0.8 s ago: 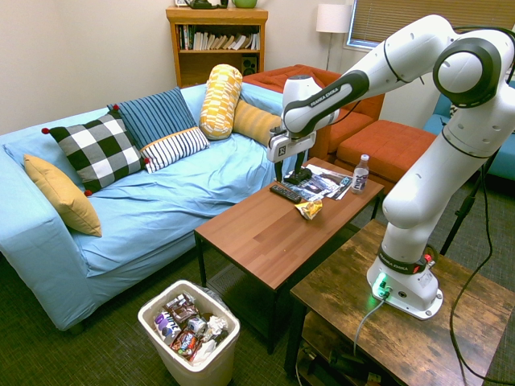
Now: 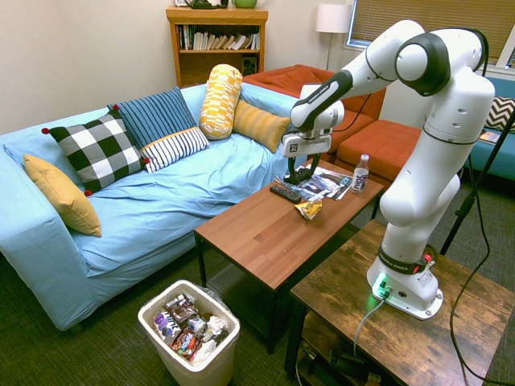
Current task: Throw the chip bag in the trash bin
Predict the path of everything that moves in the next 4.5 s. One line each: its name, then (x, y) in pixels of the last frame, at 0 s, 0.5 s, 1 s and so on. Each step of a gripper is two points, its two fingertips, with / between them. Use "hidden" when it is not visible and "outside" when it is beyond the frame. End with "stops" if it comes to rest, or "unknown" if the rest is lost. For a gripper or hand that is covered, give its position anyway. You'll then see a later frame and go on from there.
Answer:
yellow chip bag: (309, 209) (309, 209) (309, 209) (308, 209) (303, 204) (292, 193) (276, 183) (220, 195) (179, 250) (178, 280)
robot gripper: (292, 179)/(311, 175) (307, 193)/(326, 191) (308, 204)/(327, 202) (305, 209)/(323, 206) (300, 205)/(315, 202) (293, 196)/(303, 193) (280, 187)/(285, 186) (225, 201)/(229, 199) (184, 254)/(188, 251) (183, 284)/(187, 280)

